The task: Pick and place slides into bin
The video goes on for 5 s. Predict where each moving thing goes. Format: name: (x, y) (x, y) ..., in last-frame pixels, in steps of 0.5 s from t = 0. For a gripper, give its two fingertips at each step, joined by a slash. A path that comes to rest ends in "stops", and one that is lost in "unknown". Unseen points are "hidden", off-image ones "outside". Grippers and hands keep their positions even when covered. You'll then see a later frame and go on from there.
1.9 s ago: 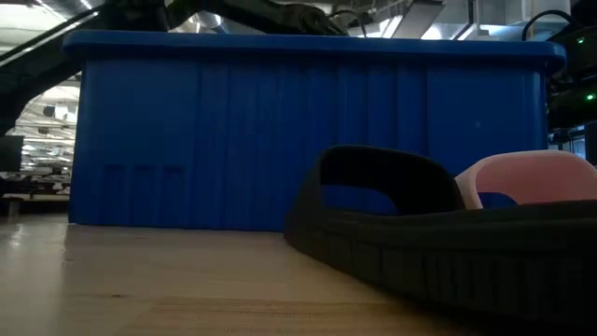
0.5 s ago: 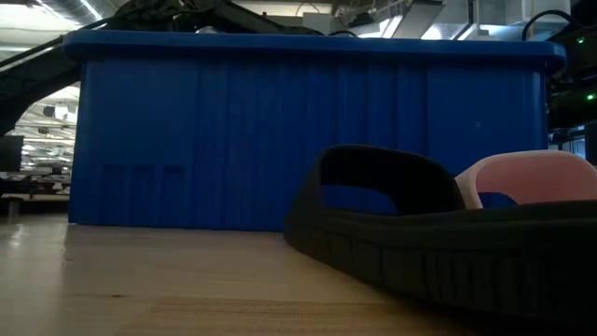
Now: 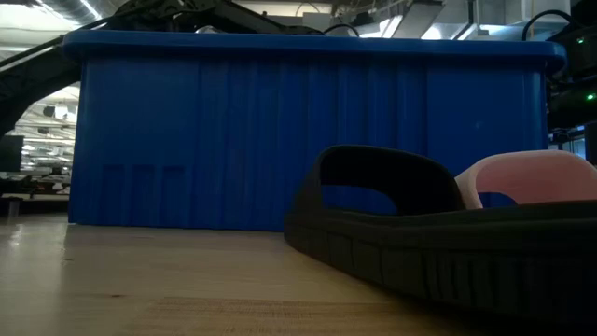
left gripper: (306, 168)/(328, 168) (306, 168)/(328, 168) (306, 168)/(328, 168) (306, 168)/(328, 168) (304, 169)/(326, 169) (302, 170)/(325, 170) (308, 75)/(330, 75) outside outside outside outside

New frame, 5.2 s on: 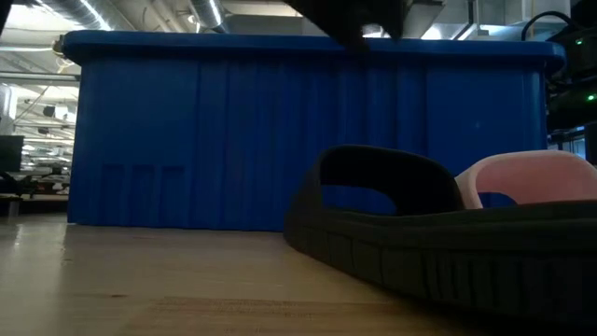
black slide sandal: (450, 235) (450, 235) (442, 209) (435, 184) (415, 86) hidden (353, 14) hidden hidden hidden hidden
left gripper: (360, 54)/(396, 40) (353, 161)/(375, 168) (344, 168)/(362, 172) (336, 175)/(349, 175) (336, 126)/(347, 126) outside (347, 5)/(356, 5) (346, 64)/(356, 64) (344, 89)/(353, 89) (352, 90)/(361, 90) (357, 89)/(366, 89)
right gripper: outside outside outside outside outside outside outside outside (494, 107)/(513, 107) (466, 104)/(485, 107) (437, 102)/(456, 107)

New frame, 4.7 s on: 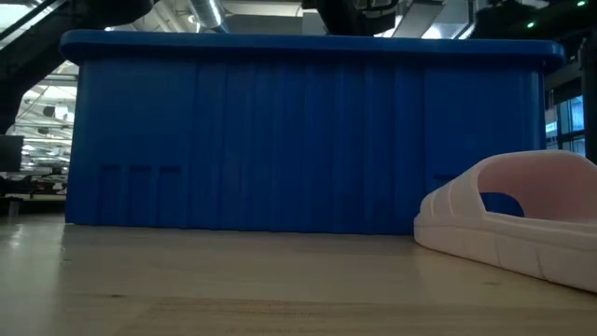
left gripper: (356, 89)/(366, 89) (358, 89)/(367, 89) (359, 89)/(368, 89) (359, 89)/(368, 89) (358, 79)/(372, 78) (357, 64)/(378, 61) (359, 32)/(371, 26) (353, 47)/(366, 43) stops
right gripper: (452, 103)/(471, 107) (427, 101)/(446, 106) (402, 99)/(421, 105) (391, 101)/(407, 107) (397, 104)/(410, 109) (408, 107)/(420, 110) (424, 103)/(436, 105) (420, 140)/(431, 140) (415, 161)/(426, 161) (415, 170)/(426, 170) (415, 164)/(426, 164)

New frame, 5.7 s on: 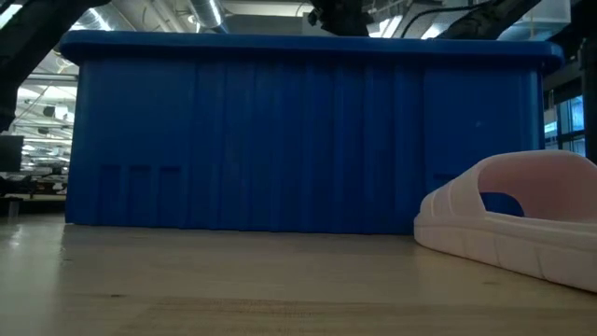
left gripper: (353, 47)/(366, 43) (353, 47)/(366, 43) (357, 46)/(370, 40) (374, 38)/(384, 28) outside outside outside outside outside outside outside
right gripper: (415, 157)/(426, 157) (414, 150)/(427, 150) (410, 130)/(429, 130) (417, 65)/(436, 69) (442, 10)/(483, 8) outside outside outside outside outside outside

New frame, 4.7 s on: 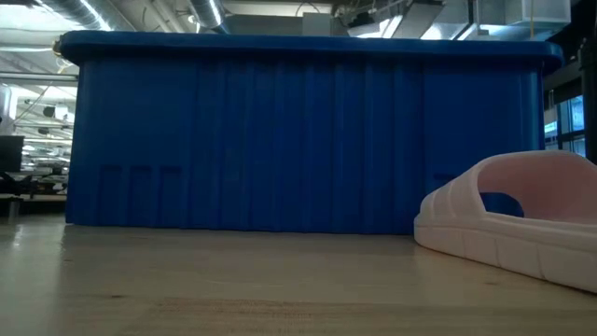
pink slide sandal: hidden hidden hidden (396, 4) (413, 38) hidden hidden hidden hidden hidden hidden
right gripper: outside outside outside outside (388, 49)/(399, 49) (407, 96)/(419, 96) (415, 124)/(426, 124) (418, 146)/(430, 146) (422, 155)/(433, 155) (425, 155)/(437, 155) (425, 154)/(438, 154)

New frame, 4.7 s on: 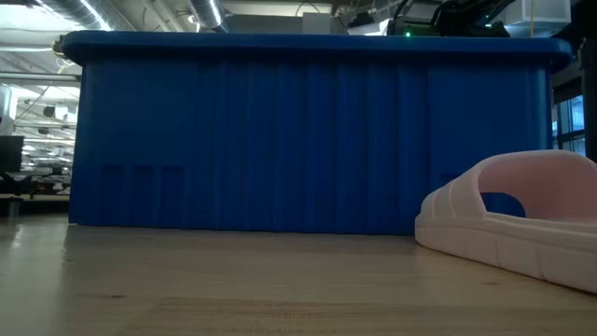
right gripper: (425, 154)/(438, 154) (425, 154)/(438, 154) (422, 156)/(443, 156) (417, 153)/(444, 153) (406, 136)/(432, 136) (395, 94)/(419, 92) (390, 45)/(410, 41) outside (519, 63)/(584, 71) (504, 135)/(553, 162) (509, 155)/(524, 172)

